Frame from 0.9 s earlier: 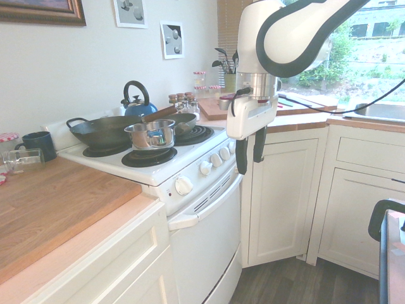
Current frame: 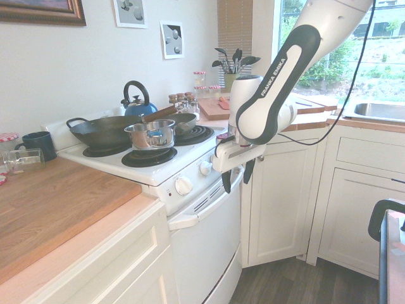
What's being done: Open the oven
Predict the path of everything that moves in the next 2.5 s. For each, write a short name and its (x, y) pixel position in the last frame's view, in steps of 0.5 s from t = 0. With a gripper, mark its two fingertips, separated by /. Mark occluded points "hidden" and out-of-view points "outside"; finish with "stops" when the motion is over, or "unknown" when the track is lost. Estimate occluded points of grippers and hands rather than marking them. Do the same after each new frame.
white oven door: (206, 235) (206, 235) (207, 236) (213, 238) (227, 243) (240, 247)
robot gripper: (228, 193)/(246, 184) (212, 201)/(229, 191) (208, 206)/(223, 195) (225, 210)/(238, 198) (254, 215)/(264, 203) (271, 219)/(279, 206)

